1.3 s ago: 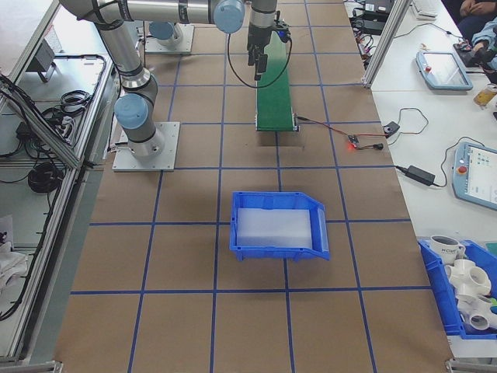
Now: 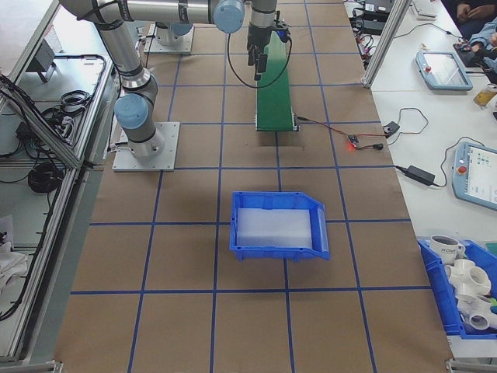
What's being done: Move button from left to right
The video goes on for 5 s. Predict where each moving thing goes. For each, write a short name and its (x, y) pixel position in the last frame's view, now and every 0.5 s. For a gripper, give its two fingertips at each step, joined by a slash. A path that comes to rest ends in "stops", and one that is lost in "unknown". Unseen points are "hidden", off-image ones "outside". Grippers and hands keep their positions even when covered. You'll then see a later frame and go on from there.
robot's left gripper: outside outside outside outside outside (248, 1)/(248, 1) outside outside outside (277, 7)/(277, 7) (276, 18)/(276, 18)

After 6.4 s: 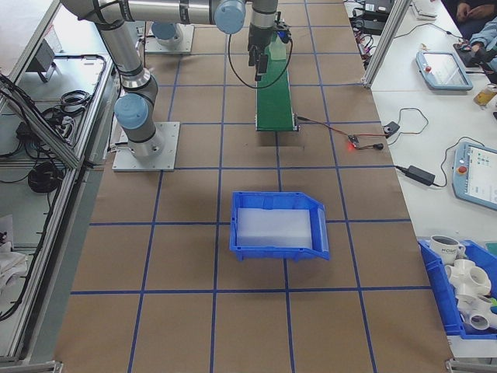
green push button: hidden hidden hidden hidden hidden hidden hidden hidden (277, 82) (278, 90) (279, 98)
robot's left gripper: (272, 16)/(274, 25) (262, 4)/(265, 14) outside/(262, 6) outside/(263, 7) outside/(264, 9) outside/(264, 9) outside/(265, 8) stops
robot's right gripper: (252, 67)/(258, 81) (255, 70)/(261, 84) (263, 70)/(269, 84) (275, 78)/(281, 93) (276, 78)/(279, 95) (277, 77)/(279, 94) (278, 77)/(278, 95) (282, 76)/(281, 94) (283, 74)/(281, 92) (283, 81)/(282, 91) (277, 98)/(278, 103)

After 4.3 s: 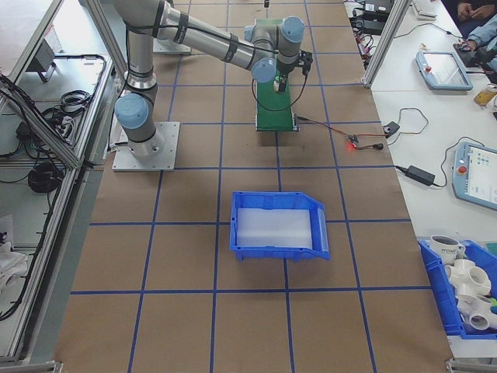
green push button: (277, 86) (278, 94) (282, 111) (295, 149) (290, 194) (287, 217) (285, 226) stops
robot's right gripper: (284, 75)/(282, 90) (280, 92)/(280, 99) (280, 104)/(281, 108) (296, 127)/(298, 131) (290, 179)/(294, 184) (286, 215)/(293, 219) (274, 225)/(298, 231) (271, 227)/(296, 233) (275, 202)/(302, 208) (267, 144)/(287, 159) (272, 94)/(284, 110)

